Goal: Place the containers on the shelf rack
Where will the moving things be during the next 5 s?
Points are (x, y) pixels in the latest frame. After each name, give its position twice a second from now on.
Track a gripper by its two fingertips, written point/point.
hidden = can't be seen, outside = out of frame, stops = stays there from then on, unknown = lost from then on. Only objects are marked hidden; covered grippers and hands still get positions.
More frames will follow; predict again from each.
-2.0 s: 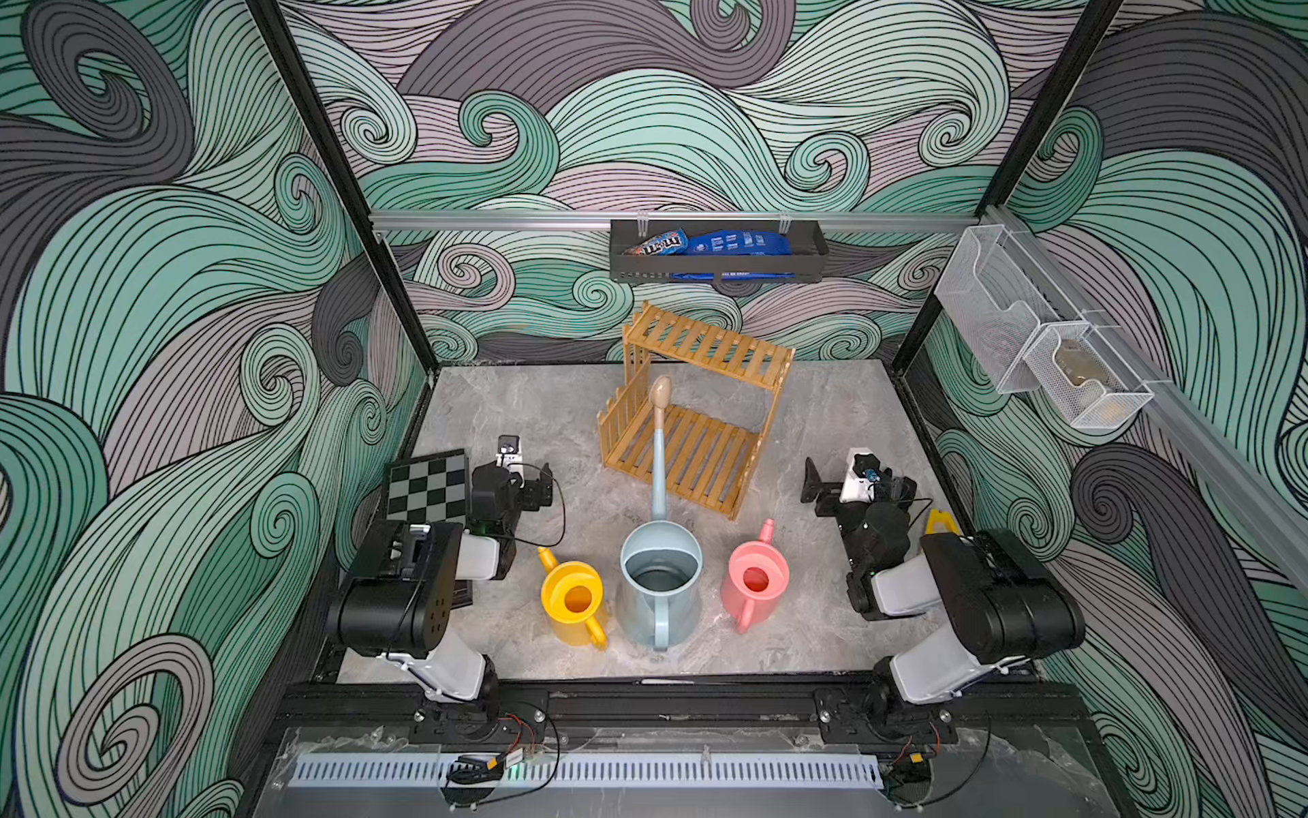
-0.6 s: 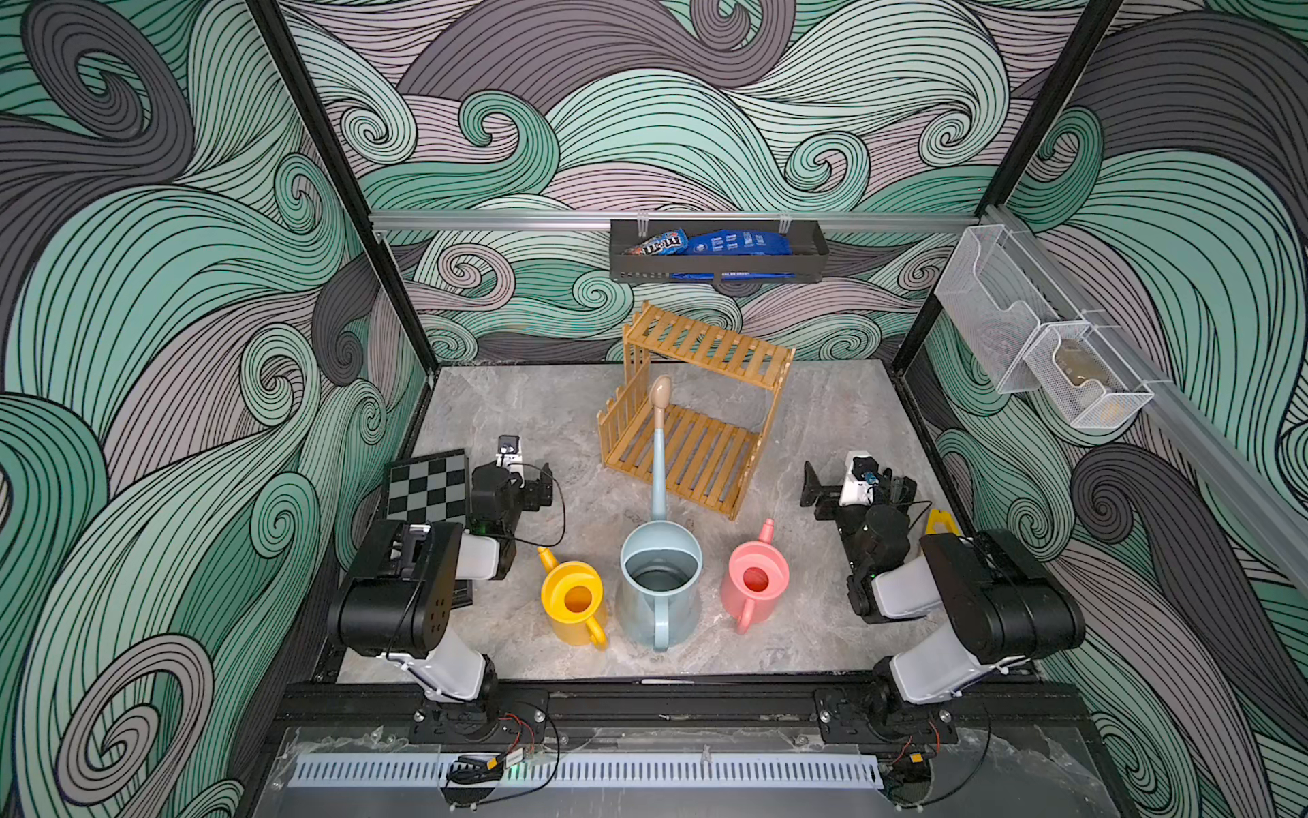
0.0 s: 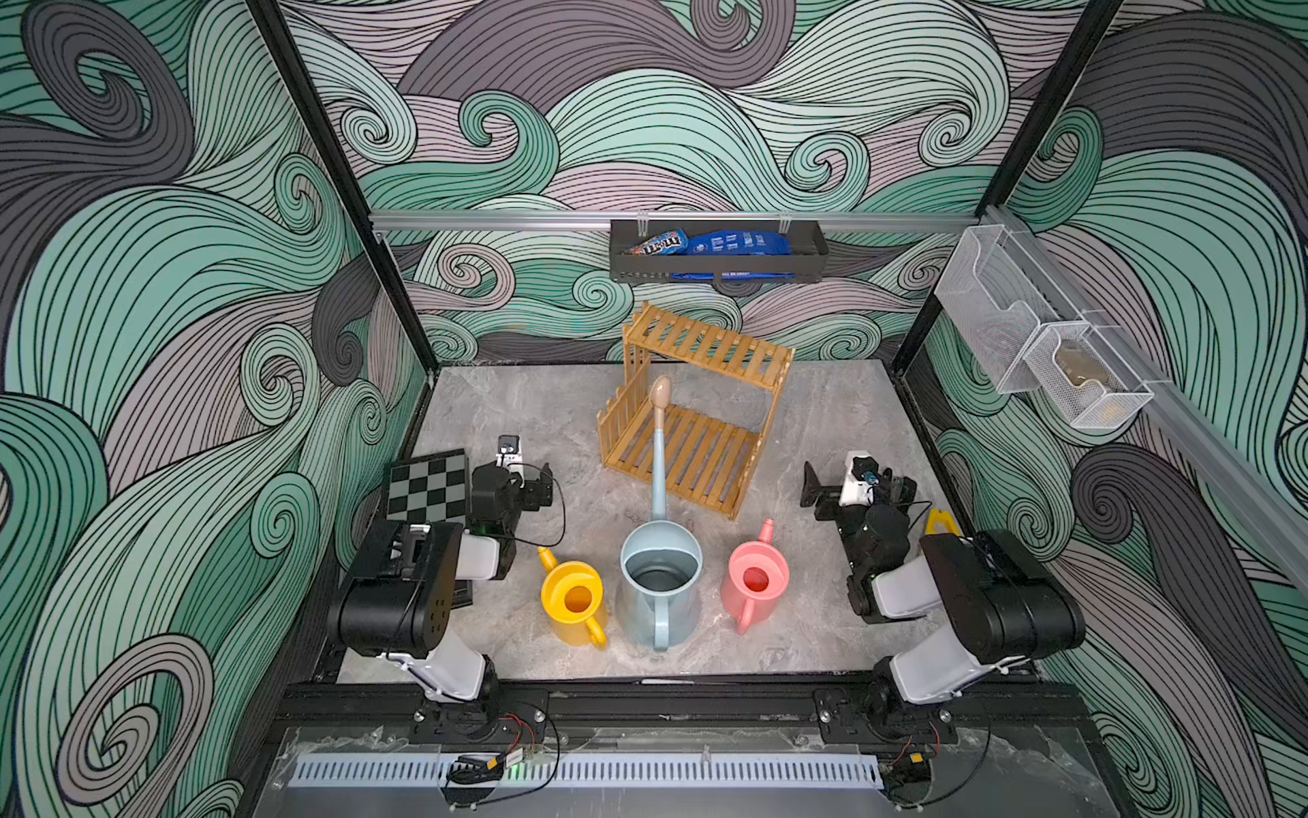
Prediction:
robot's left gripper: (498, 464)/(546, 467) (498, 464)/(546, 467) (498, 455)/(547, 460) (511, 407)/(561, 418) (506, 458)/(553, 459) stops
robot's right gripper: (806, 464)/(857, 463) (806, 465)/(856, 463) (807, 464)/(858, 463) (834, 421)/(882, 434) (793, 429)/(829, 448) (727, 460)/(769, 471) (734, 462)/(768, 469) (733, 453)/(754, 455) (738, 445)/(751, 444) stops

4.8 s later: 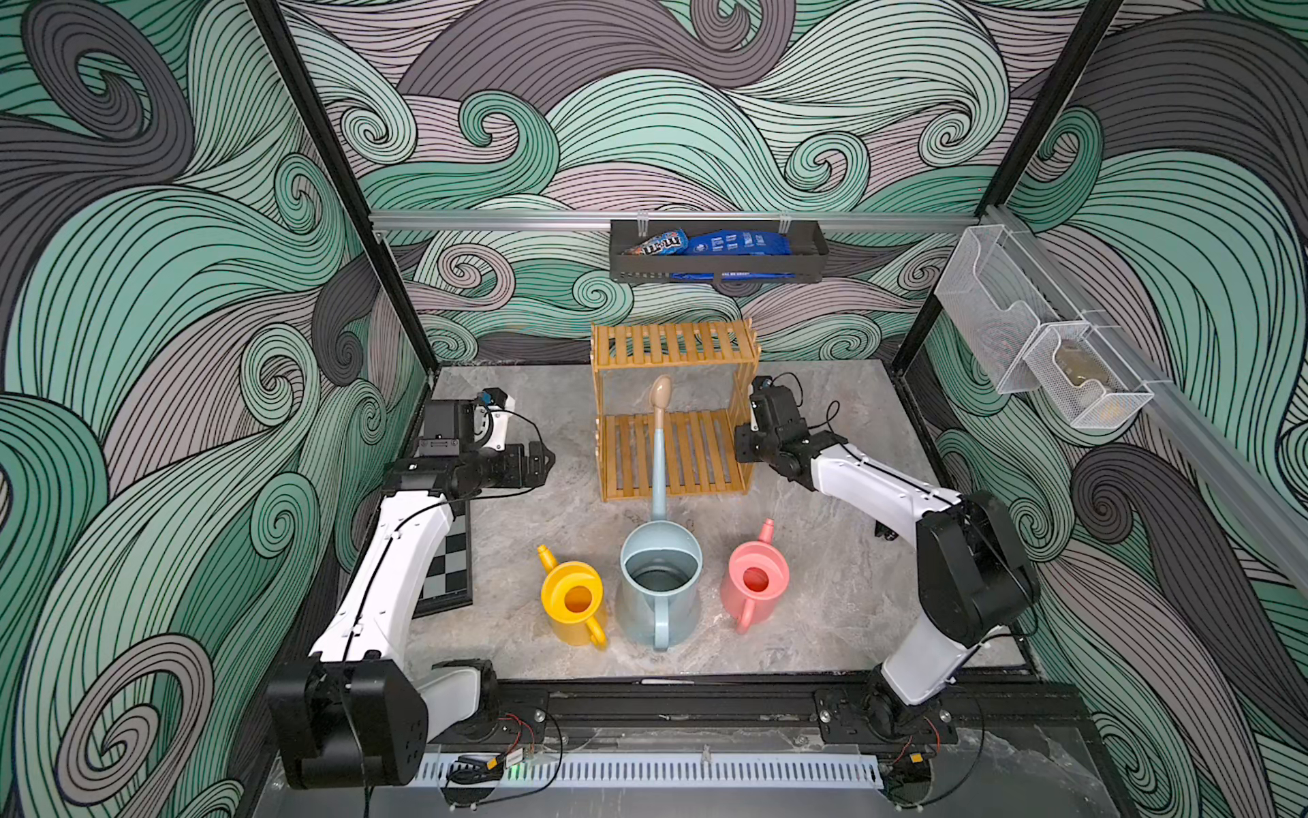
large blue-grey watering can: (660, 558) (660, 558) (660, 558) (660, 558) (660, 558) (660, 558) (660, 558) (660, 558) (660, 550) (665, 533) (669, 531)
robot's right gripper: (742, 436)/(750, 435) (747, 444)/(755, 445) (746, 446)/(754, 446) (743, 448)/(751, 449) (727, 429)/(759, 432) (702, 488)/(754, 481) (663, 643)/(715, 607) (655, 660)/(712, 624) (655, 620)/(705, 596) (670, 589)/(709, 574) (656, 598)/(702, 576)

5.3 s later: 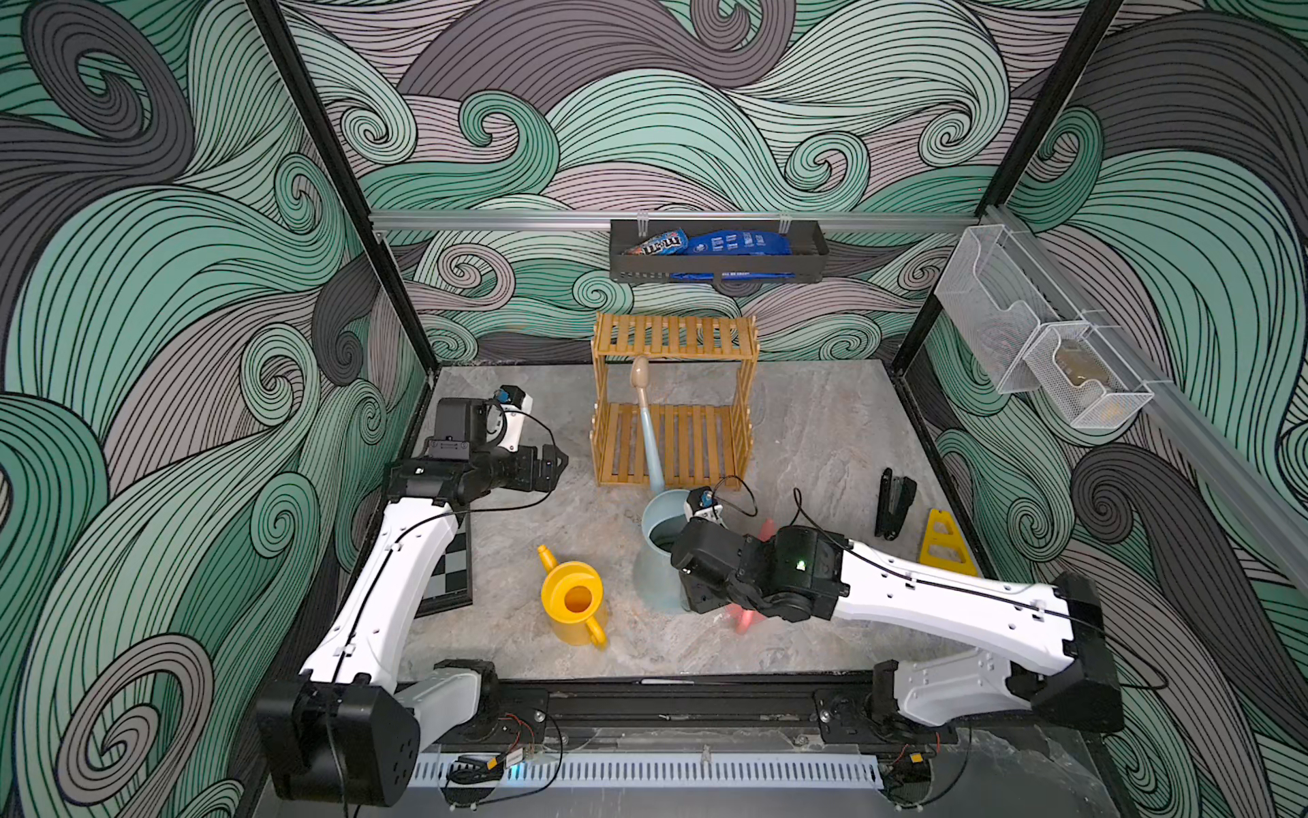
two-tier wooden shelf rack: (674, 397) (674, 397) (674, 397) (674, 397) (674, 397) (675, 398) (678, 404) (685, 422) (689, 434) stops
large blue-grey watering can: (670, 532) (668, 531) (668, 525) (675, 534) (680, 510) (679, 475) (684, 448) (682, 438) (682, 438) (681, 443) (679, 449)
robot's left gripper: (518, 454)/(566, 461) (543, 429)/(589, 439) (550, 423)/(594, 431) (565, 422)/(605, 428) (580, 421)/(610, 426) (591, 430)/(608, 434) (598, 444)/(606, 445) (594, 453)/(601, 454) (592, 465)/(601, 466) (594, 467)/(616, 469) (579, 453)/(605, 456)
robot's right gripper: (682, 576)/(713, 566) (690, 566)/(702, 562) (697, 552)/(710, 549) (708, 553)/(720, 551) (706, 523)/(717, 523) (701, 488)/(713, 488) (704, 456)/(715, 457) (702, 454)/(713, 454) (690, 457)/(701, 456) (690, 465)/(703, 465) (691, 457)/(721, 457)

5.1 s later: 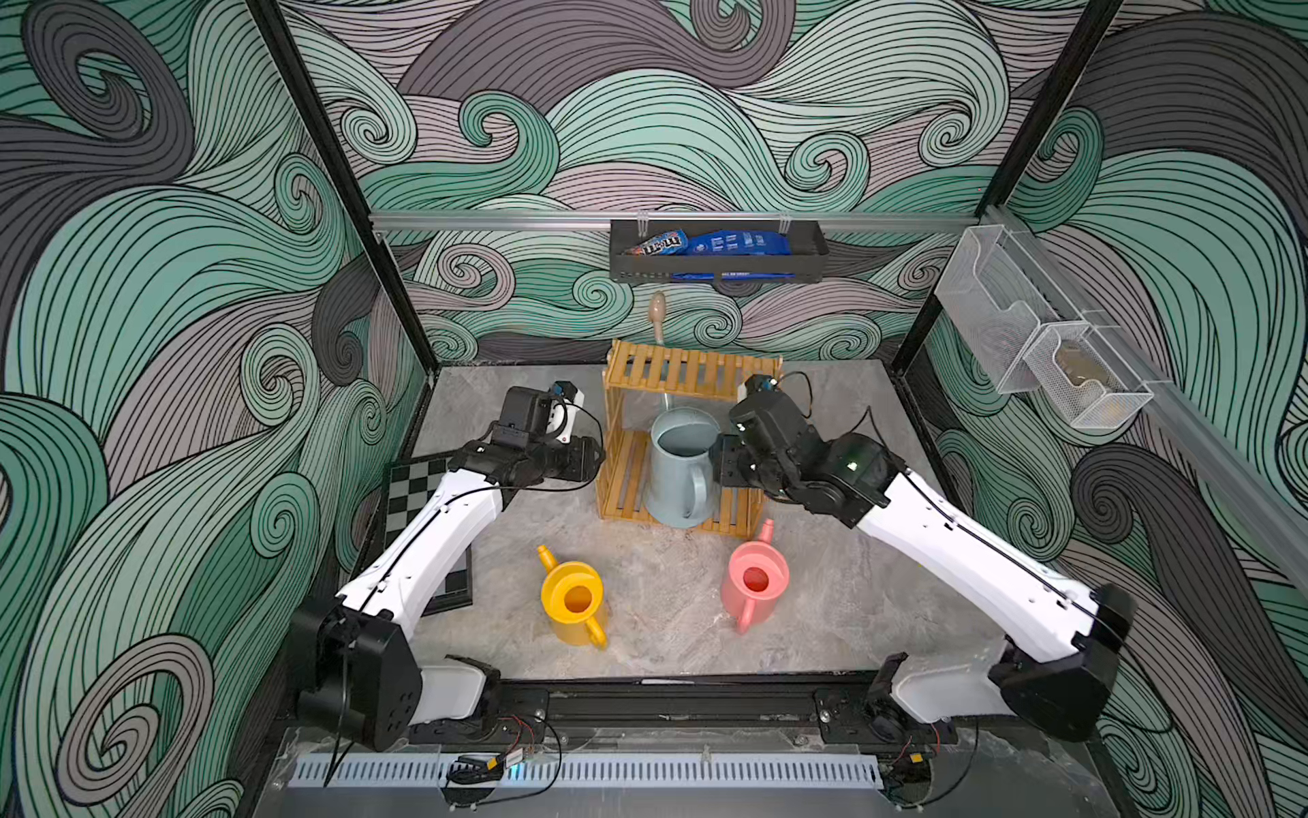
small pink watering can: (754, 579) (754, 579) (754, 579) (754, 579) (754, 579) (754, 579) (754, 579) (755, 578) (756, 577) (756, 563) (757, 495)
robot's left gripper: (579, 453)/(604, 456) (585, 460)/(610, 465) (587, 462)/(605, 466) (594, 451)/(609, 453) (592, 446)/(615, 449) (576, 423)/(615, 440) (665, 420)/(700, 471) (677, 414)/(706, 464) (663, 411)/(691, 462) (606, 388)/(651, 432) (534, 404)/(588, 429)
robot's right gripper: (711, 452)/(740, 454) (755, 481)/(776, 484) (747, 453)/(752, 453) (754, 455)/(759, 455) (749, 452)/(770, 454) (746, 509)/(784, 510) (748, 632)/(795, 630) (762, 627)/(806, 629) (750, 619)/(792, 619) (755, 618)/(788, 619) (770, 621)/(781, 620)

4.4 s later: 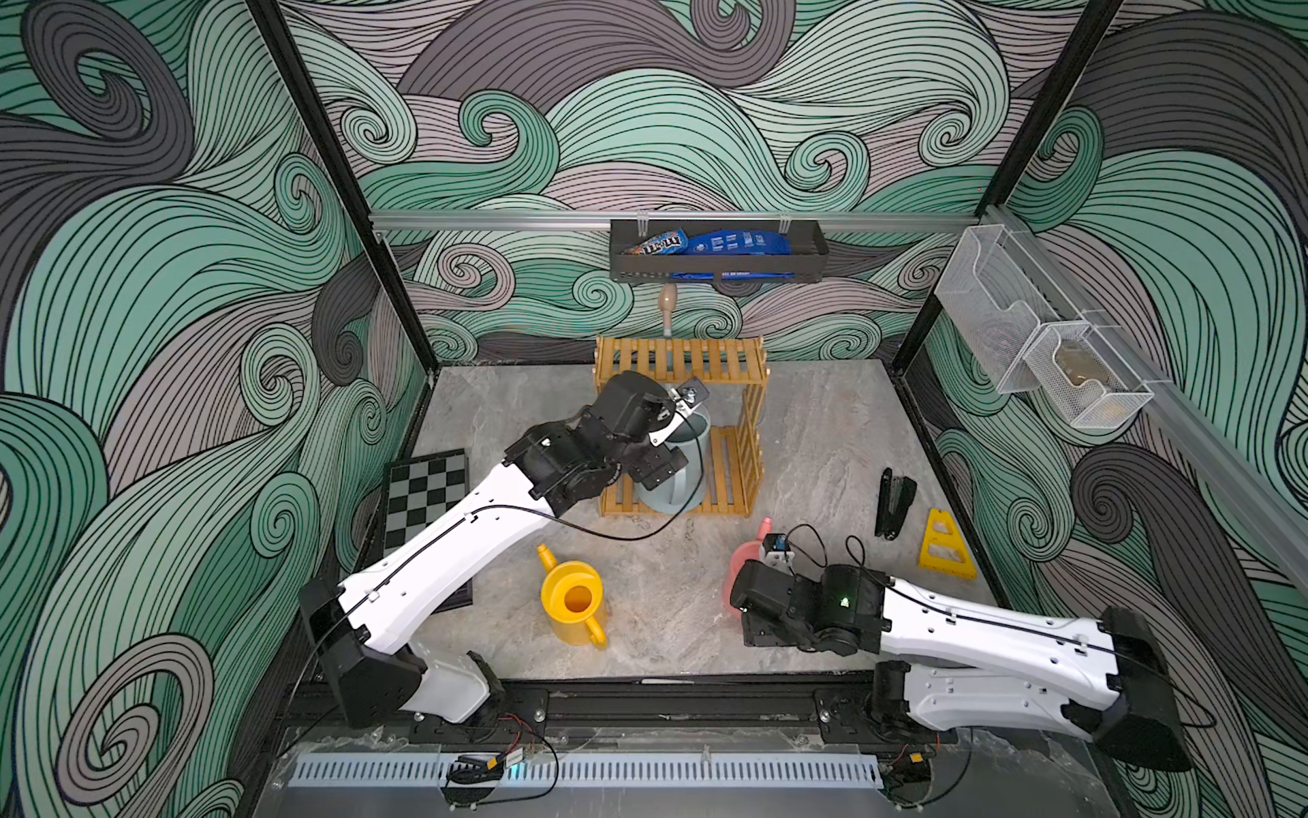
small pink watering can: (756, 577) (757, 508) (758, 440) (747, 367) (730, 319) (731, 323) (729, 332) stops
robot's left gripper: (632, 397)/(671, 446) (546, 401)/(599, 430) (493, 424)/(549, 435) (498, 430)/(553, 437) (501, 432)/(555, 440) (502, 432)/(556, 439) (502, 432)/(556, 439) (493, 433)/(548, 440) (454, 440)/(511, 436) stops
robot's right gripper: (745, 620)/(784, 619) (773, 620)/(783, 620) (769, 549)/(781, 547) (757, 382)/(769, 380) (739, 360)/(750, 357) (734, 358)/(749, 355) (731, 359)/(753, 355) (683, 416)/(720, 399) (604, 677)/(632, 605) (602, 657)/(629, 601) (601, 626)/(615, 602)

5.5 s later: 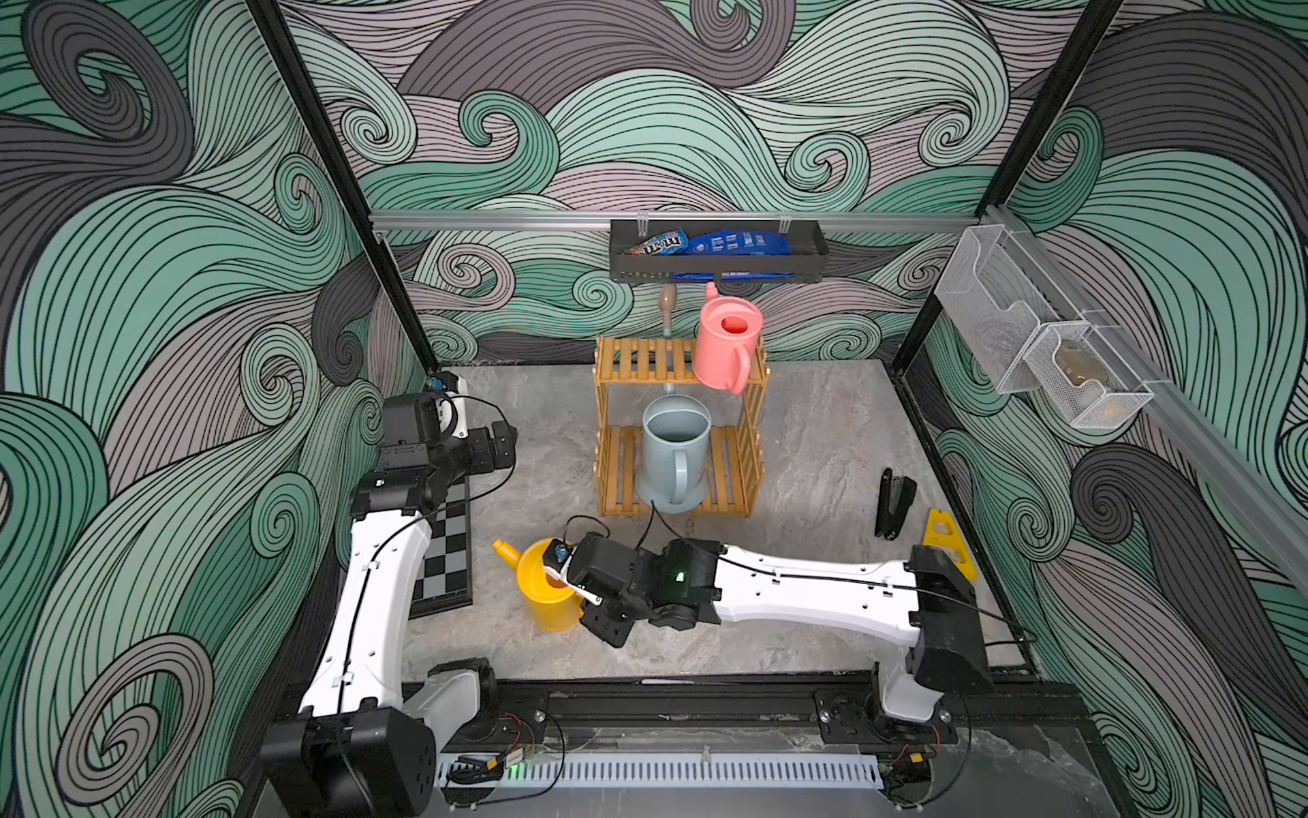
small yellow watering can: (548, 583) (611, 408) (636, 333) stops
robot's left gripper: (459, 440)/(513, 433) (459, 441)/(513, 433) (471, 445)/(523, 438) (477, 445)/(528, 439) (480, 445)/(531, 440) (482, 445)/(533, 440) (490, 445)/(541, 442) (484, 441)/(537, 440) (499, 454)/(548, 458) (513, 470)/(558, 478) (512, 474)/(557, 482)
robot's right gripper: (588, 608)/(594, 597) (643, 444)/(654, 439) (642, 377)/(653, 375) (642, 377)/(655, 374) (630, 363)/(654, 359) (626, 355)/(640, 353) (622, 349)/(641, 347) (612, 331)/(650, 325) (741, 315)/(811, 303) (825, 391)/(890, 384) (812, 474)/(866, 470)

